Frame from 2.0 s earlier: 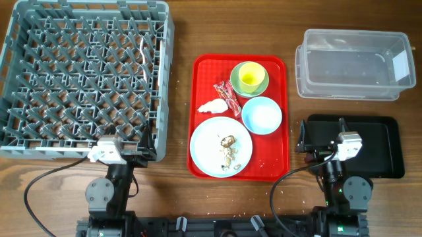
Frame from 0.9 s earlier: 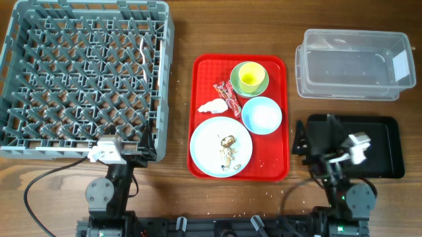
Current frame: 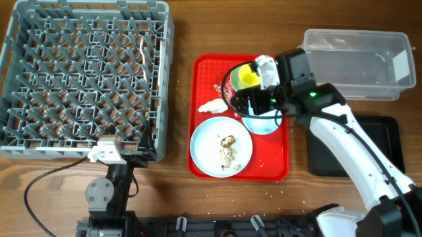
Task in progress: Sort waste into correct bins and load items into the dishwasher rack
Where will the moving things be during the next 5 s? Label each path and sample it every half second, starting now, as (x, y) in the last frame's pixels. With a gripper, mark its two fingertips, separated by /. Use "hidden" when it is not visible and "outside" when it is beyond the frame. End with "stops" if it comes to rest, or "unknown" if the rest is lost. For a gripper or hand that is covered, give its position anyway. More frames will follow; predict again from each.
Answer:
crumpled white napkin: (214, 106) hidden (214, 106) (238, 28) (290, 55) (317, 70) stops
red candy wrapper: (228, 97) hidden (228, 97) (228, 97) (228, 97) hidden hidden (265, 83) (335, 65) (345, 81) (345, 81)
left gripper: (109, 125)/(148, 125) (109, 125)/(148, 125) (109, 125)/(148, 125) (109, 125)/(148, 125) (109, 125)/(148, 125) (109, 125)/(148, 125) (109, 125)/(148, 125) (109, 125)/(148, 125) (109, 125)/(148, 125) (109, 125)/(148, 125) (123, 107)/(163, 134)
right gripper: (236, 111)/(236, 93) (200, 117)/(196, 97) (209, 113)/(208, 103) (245, 37)/(245, 30) (221, 75)/(218, 59) (203, 109)/(197, 93) (213, 108)/(214, 98) (262, 83)/(269, 78) (336, 45)/(345, 37) (347, 38)/(364, 17) (360, 45)/(378, 24)

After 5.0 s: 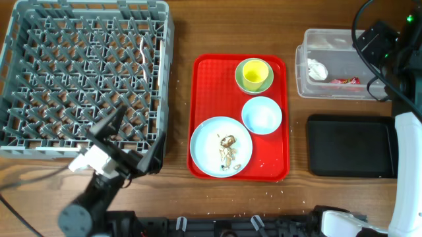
yellow cup: (255, 74) (255, 74) (254, 74) (255, 74) (222, 66) (138, 44) (114, 54) (102, 61) (95, 69) (92, 72) (92, 72)
left gripper: (123, 107)/(163, 134) (258, 55)/(247, 79) (260, 68)/(265, 83) (260, 73)/(268, 83) (222, 63)/(227, 70) (128, 35)/(128, 40) (100, 44)/(101, 49) (83, 51)/(83, 57) (67, 57)/(65, 62) (141, 52)/(139, 66) (238, 58)/(242, 77)

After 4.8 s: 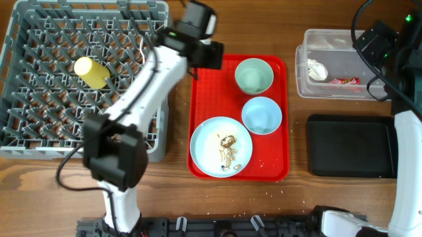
green bowl: (255, 76) (255, 76) (255, 76) (179, 51) (104, 25) (76, 23) (54, 37) (51, 54) (54, 59) stops
left gripper: (222, 45)/(221, 68) (262, 79)/(274, 90) (261, 86)/(267, 92) (181, 48)/(182, 54) (102, 10)/(98, 16) (71, 8)/(67, 14) (37, 21)/(38, 43) (11, 34)/(8, 63) (56, 43)/(50, 56) (115, 23)/(110, 38) (202, 58)/(204, 74)

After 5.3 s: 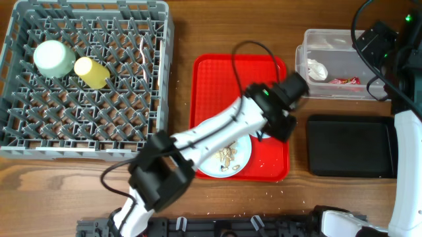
light blue bowl: (262, 119) (262, 119) (174, 51) (129, 68) (78, 89) (42, 102) (43, 103) (46, 107) stops
left gripper: (272, 121)/(280, 136) (269, 119)/(276, 126) (206, 56)/(210, 62) (121, 58)/(127, 71) (53, 86)/(64, 106) (3, 104)/(14, 130) (23, 76)/(20, 94) (44, 88)/(44, 107) (118, 32)/(127, 54) (77, 47)/(64, 69) (77, 47)/(64, 69)
right gripper: (360, 45)/(378, 24) (360, 45)/(378, 24) (360, 45)/(378, 24) (360, 45)/(378, 24) (360, 45)/(378, 24) (360, 45)/(378, 24) (360, 45)/(378, 24) (360, 45)/(378, 24) (357, 43)/(375, 22) (325, 43)/(337, 26) (225, 116)/(237, 112)

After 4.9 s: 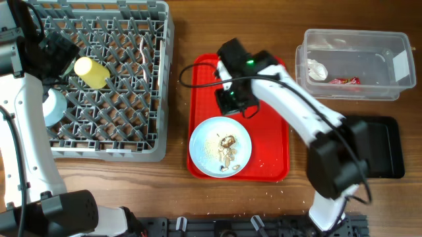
light blue plate: (220, 147) (227, 139) (251, 108) (253, 107) (266, 100) (278, 93) (310, 96) (361, 112) (369, 117) (368, 112) (361, 120)
rice and food scraps: (224, 149) (230, 141) (251, 113) (254, 112) (270, 108) (285, 103) (314, 106) (356, 120) (368, 132) (368, 137) (363, 147)
right gripper: (224, 114)/(237, 111) (237, 119)/(242, 115) (255, 98)/(261, 94) (204, 119)/(215, 114) (217, 115)/(226, 108) (231, 111)/(238, 103) (273, 101)/(279, 95) (347, 88)/(352, 87) (365, 91)/(370, 94) (364, 89)/(368, 93) (361, 98)/(365, 103)

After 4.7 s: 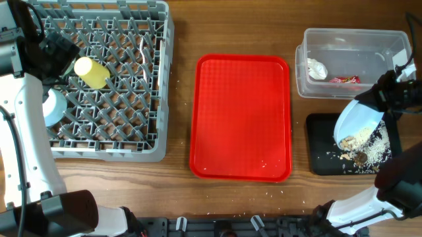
light blue plate: (360, 121) (361, 120) (359, 113) (313, 70) (160, 36) (150, 66) (148, 70) stops
left gripper: (77, 47)/(64, 69) (77, 47)/(64, 69) (77, 47)/(64, 69) (77, 47)/(64, 69) (77, 47)/(64, 69) (77, 47)/(64, 69) (77, 47)/(64, 69) (77, 47)/(64, 69) (77, 47)/(64, 69) (93, 52)/(79, 73) (110, 57)/(95, 77)
right gripper: (355, 98)/(360, 102) (364, 98)/(368, 103) (367, 95)/(371, 99) (316, 63)/(319, 68) (160, 22)/(164, 28) (160, 21)/(164, 39) (274, 94)/(280, 93) (293, 140)/(313, 122) (289, 124)/(324, 121) (295, 122)/(332, 120) (301, 121)/(340, 120)

